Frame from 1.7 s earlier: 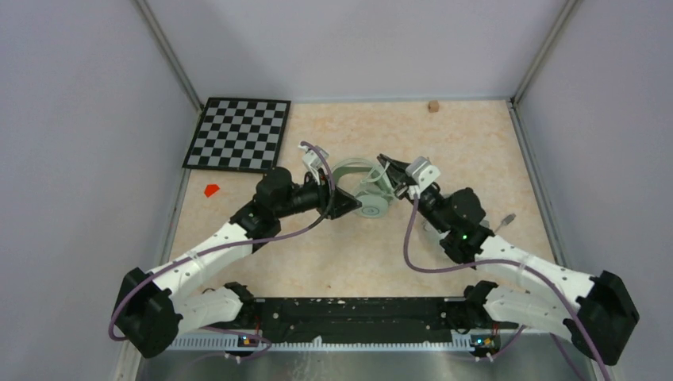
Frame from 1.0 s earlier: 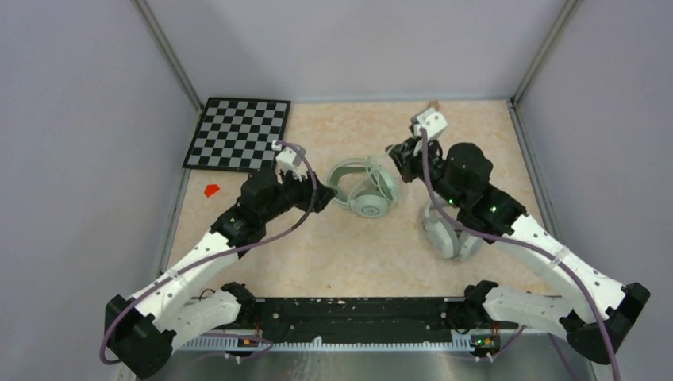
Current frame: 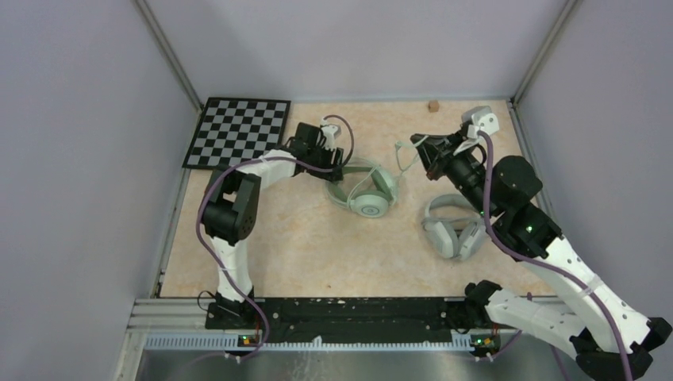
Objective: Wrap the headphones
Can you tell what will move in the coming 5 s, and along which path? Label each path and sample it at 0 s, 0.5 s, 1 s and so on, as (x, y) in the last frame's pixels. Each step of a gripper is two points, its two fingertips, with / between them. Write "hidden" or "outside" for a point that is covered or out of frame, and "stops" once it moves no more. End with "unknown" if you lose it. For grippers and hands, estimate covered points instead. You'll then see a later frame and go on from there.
mint green wired headphones: (364, 187) (364, 192) (359, 197) (346, 202) (334, 203) (325, 184) (328, 175) (322, 145) (317, 100) (312, 59) (312, 59)
robot's left gripper: (328, 174)/(342, 178) (335, 172)/(342, 175) (334, 188)/(334, 188) (333, 189)/(333, 189) (308, 174)/(308, 174) (294, 159)/(294, 159) (292, 155)/(292, 155) (283, 141)/(283, 141) (278, 115)/(278, 115) (268, 69)/(268, 69) (273, 58)/(273, 58)
robot's right gripper: (413, 135)/(413, 135) (419, 135)/(420, 135) (423, 116)/(423, 116) (446, 52)/(447, 51) (456, 19)/(457, 19) (455, 32)/(456, 32) (503, 51)/(504, 50) (462, 131)/(462, 130) (461, 256)/(461, 255) (419, 272)/(419, 271) (417, 232)/(417, 232)

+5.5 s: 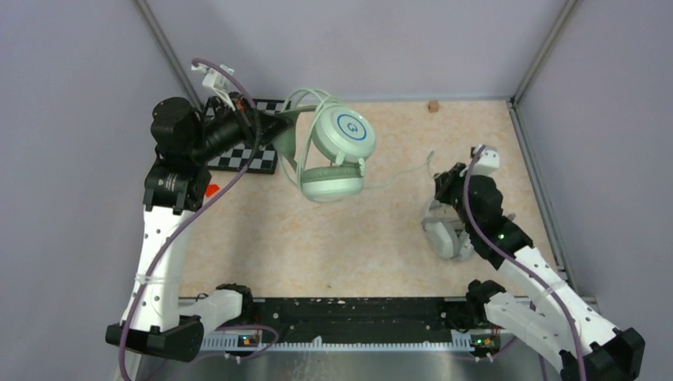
mint green wired headphones: (327, 146) (326, 200) (336, 219) (338, 226) (335, 214) (334, 202) (337, 183) (337, 162) (333, 146) (341, 135) (353, 158)
robot's left gripper: (291, 120)/(291, 120) (299, 166)/(299, 166) (312, 183)/(312, 183) (326, 193)/(326, 193) (305, 179)/(305, 179) (301, 181)/(301, 181) (300, 161)/(300, 161) (293, 144)/(293, 144) (286, 138)/(286, 138) (300, 131)/(300, 131) (319, 153)/(319, 153)
robot's right gripper: (437, 175)/(438, 175) (442, 138)/(443, 138) (440, 117)/(440, 117) (433, 118)/(434, 118) (435, 120)/(435, 120) (418, 127)/(418, 127) (400, 164)/(400, 164) (367, 213)/(367, 213) (345, 236)/(345, 236) (347, 206)/(348, 206) (361, 202)/(362, 201)

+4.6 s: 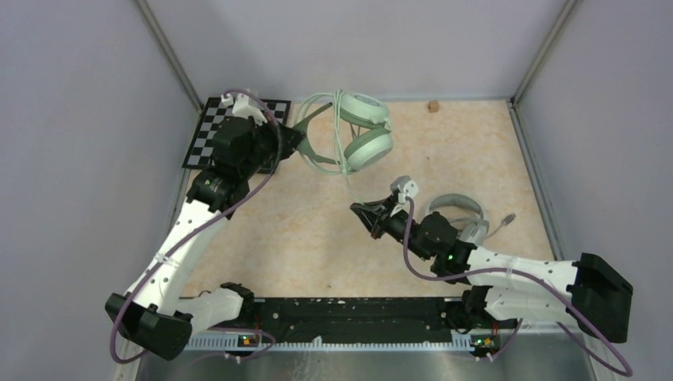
mint green wired headphones: (344, 133) (357, 168) (361, 176) (364, 183) (366, 191) (363, 211) (353, 221) (343, 232) (329, 240) (326, 231) (326, 222)
robot's left gripper: (304, 133)/(304, 133) (321, 157)/(321, 157) (331, 158)/(331, 158) (336, 166)/(336, 166) (332, 176)/(332, 176) (340, 181)/(340, 181) (337, 184)/(337, 184) (332, 201)/(332, 201) (319, 209)/(319, 209) (317, 195)/(317, 195) (311, 192)/(311, 192)
robot's right gripper: (351, 205)/(352, 204) (363, 204)/(364, 203) (367, 201)/(368, 200) (369, 199)/(370, 198) (383, 197)/(384, 194) (371, 220)/(373, 217) (372, 239)/(372, 239) (372, 236)/(372, 236) (370, 229)/(376, 225) (369, 235)/(375, 231) (371, 241)/(377, 239)

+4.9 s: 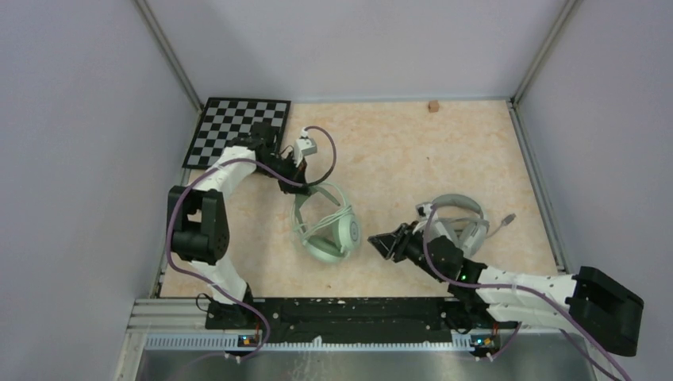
mint green wired headphones: (326, 223) (327, 215) (333, 192) (335, 167) (330, 166) (327, 164) (327, 164) (330, 164) (336, 160) (336, 150) (336, 143)
robot's left gripper: (311, 194)/(311, 194) (311, 188)/(311, 188) (308, 172)/(308, 172) (301, 153)/(301, 153) (293, 153)/(293, 153) (287, 150)/(287, 150) (287, 151)/(287, 151) (290, 152)/(290, 152) (298, 149)/(298, 149) (296, 141)/(296, 141) (290, 134)/(290, 134)
robot's right gripper: (369, 238)/(376, 236) (356, 259)/(363, 251) (338, 274)/(345, 259) (327, 250)/(340, 230) (312, 246)/(325, 225) (293, 242)/(306, 221) (298, 230)/(301, 226) (314, 232)/(314, 231) (355, 222)/(356, 222) (374, 214)/(375, 213) (377, 213)/(378, 212)

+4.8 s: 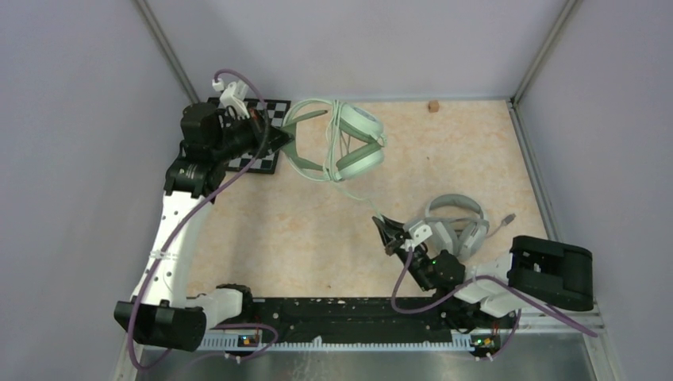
mint green wired headphones: (334, 141) (340, 148) (337, 169) (337, 200) (339, 218) (336, 224) (330, 219) stops
robot's left gripper: (292, 135)/(292, 135) (298, 133)/(298, 133) (305, 147)/(305, 147) (322, 170)/(322, 170) (322, 181)/(322, 181) (330, 189)/(330, 189) (335, 180)/(330, 193) (335, 155)/(331, 185) (288, 151)/(314, 161) (290, 215)/(313, 215) (296, 229)/(315, 226)
robot's right gripper: (376, 214)/(377, 213) (383, 199)/(384, 199) (378, 201)/(379, 200) (366, 220)/(367, 219) (363, 233)/(364, 232) (358, 240)/(359, 239) (348, 241)/(348, 241) stops

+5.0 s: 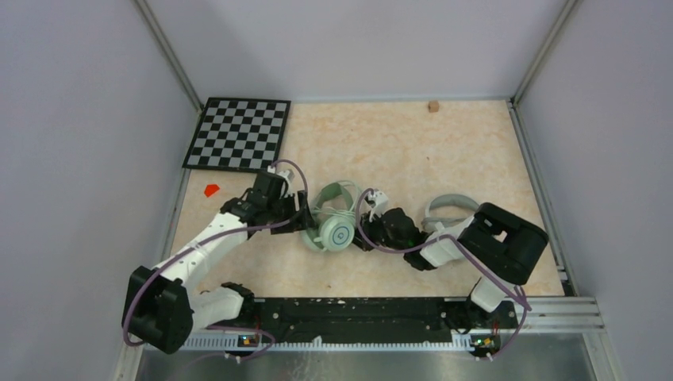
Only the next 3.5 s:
mint green wired headphones: (330, 216) (322, 204) (319, 200) stops
robot's left gripper: (296, 230)/(315, 227) (296, 223)/(306, 222) (287, 202)/(296, 202) (283, 200)/(292, 201) (281, 198)/(290, 198) (275, 185)/(303, 188) (288, 150)/(316, 157) (274, 170)/(299, 185)
robot's right gripper: (346, 236)/(347, 236) (337, 224)/(338, 224) (331, 221)/(332, 220) (331, 222)/(335, 221) (342, 221)/(352, 217) (362, 212)/(385, 202) (394, 193)/(425, 187) (423, 190)/(453, 184)

